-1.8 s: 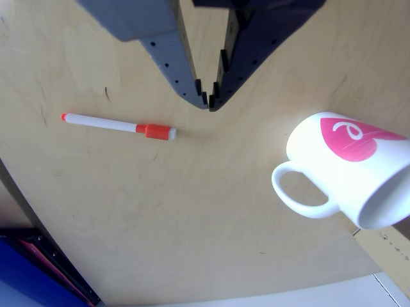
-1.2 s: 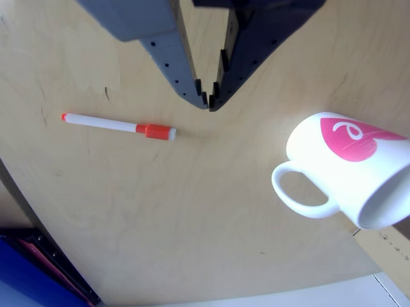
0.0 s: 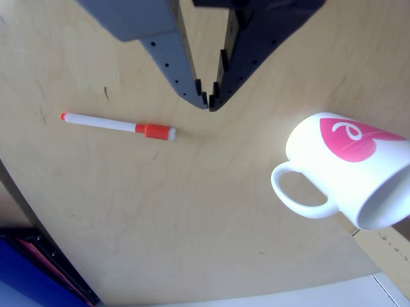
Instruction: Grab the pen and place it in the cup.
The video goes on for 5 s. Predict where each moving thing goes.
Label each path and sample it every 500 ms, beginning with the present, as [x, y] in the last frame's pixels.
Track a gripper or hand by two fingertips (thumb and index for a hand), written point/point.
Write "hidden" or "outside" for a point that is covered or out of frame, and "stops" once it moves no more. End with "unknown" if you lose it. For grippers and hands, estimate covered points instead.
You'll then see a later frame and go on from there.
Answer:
white marker pen with red cap: [119, 126] [119, 126] [119, 126] [119, 125] [123, 108] [127, 88] [122, 97] [118, 107] [126, 106] [144, 97] [161, 89]
grey and black robot gripper: [207, 108]/[211, 111] [207, 108]/[211, 111] [207, 108]/[211, 111] [164, 105]/[211, 111] [85, 97]/[211, 111] [64, 91]/[211, 111] [64, 91]/[211, 111] [63, 91]/[211, 111] [83, 95]/[211, 111] [116, 102]/[211, 111] [150, 110]/[211, 111]

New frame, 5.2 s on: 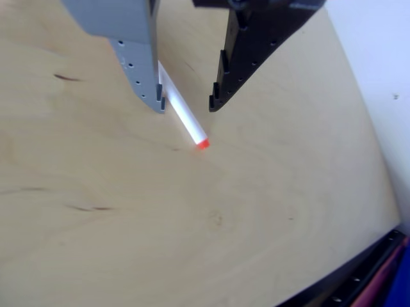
white marker pen with red cap: [168, 86] [183, 97] [179, 110] [202, 102] stops
grey and black robot gripper: [163, 113]/[211, 111] [163, 113]/[211, 111] [163, 113]/[211, 111] [194, 111]/[211, 111] stops
human hand: outside outside outside outside outside outside outside outside outside [376, 194]/[360, 190] [362, 210]/[347, 203]

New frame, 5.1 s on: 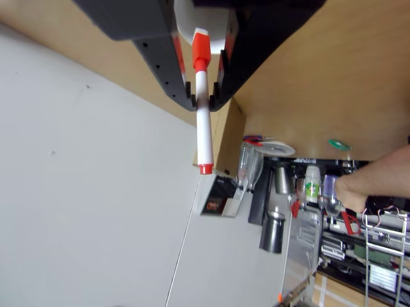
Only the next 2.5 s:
white marker pen with red cap: [203, 101] [203, 101] [206, 86] [209, 47] [205, 42] [205, 42]
grey and black robot gripper: [195, 110]/[211, 111] [195, 110]/[211, 111] [183, 111]/[211, 111] [154, 112]/[211, 111] stops
human hand: [360, 212]/[345, 205] [364, 232]/[348, 224] [365, 240]/[348, 232] stops

